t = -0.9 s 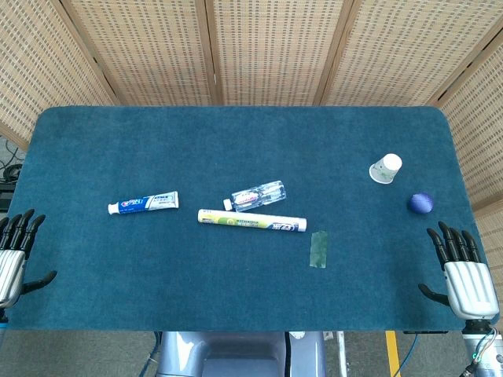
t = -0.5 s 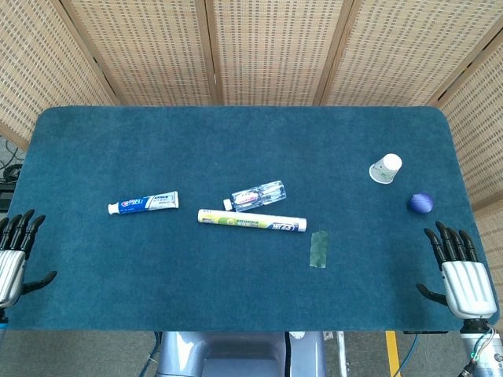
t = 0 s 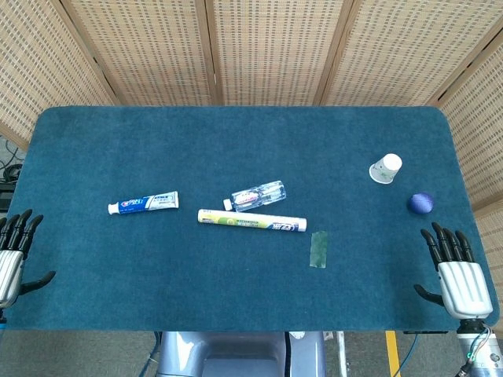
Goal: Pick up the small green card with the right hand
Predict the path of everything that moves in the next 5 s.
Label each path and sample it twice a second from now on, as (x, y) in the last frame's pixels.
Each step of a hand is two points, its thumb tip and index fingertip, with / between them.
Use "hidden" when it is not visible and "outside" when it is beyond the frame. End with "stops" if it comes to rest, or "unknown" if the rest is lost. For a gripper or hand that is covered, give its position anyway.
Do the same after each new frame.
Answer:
left robot hand: (54, 272)/(42, 216) (54, 272)/(41, 215) (54, 272)/(41, 215) (54, 272)/(41, 215) (55, 271)/(42, 215) (56, 272)/(44, 215) (58, 272)/(47, 216) (60, 273)/(49, 217) (61, 273)/(51, 218) (63, 274)/(54, 218) (64, 275)/(56, 219)
right robot hand: (415, 285)/(421, 230) (399, 287)/(403, 232) (362, 285)/(360, 231) (333, 278)/(330, 229) (320, 276)/(318, 231) (319, 274)/(318, 230) (317, 273)/(318, 228) (314, 271)/(316, 227) (314, 269)/(317, 227) (317, 263)/(321, 220) (319, 261)/(325, 234)

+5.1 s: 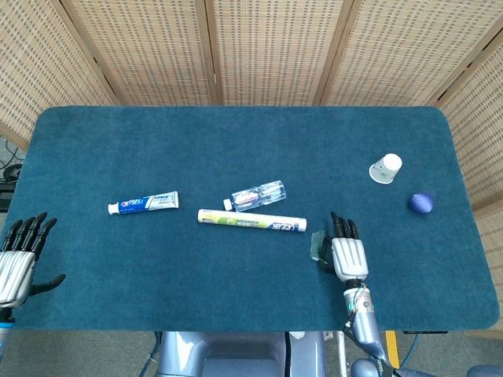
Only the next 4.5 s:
small green card: (318, 247) (318, 247) (318, 247) (318, 247) (318, 247) (319, 245) (318, 239) (329, 223) (364, 220) (402, 265)
right robot hand: (319, 261)/(326, 237) (318, 265)/(325, 243) (318, 253)/(324, 243) (317, 253)/(321, 244) (314, 253)/(318, 245) (312, 249)/(316, 239) (314, 238)/(316, 221) (326, 218)/(329, 200) (360, 218)/(366, 195) (399, 262)/(409, 219)

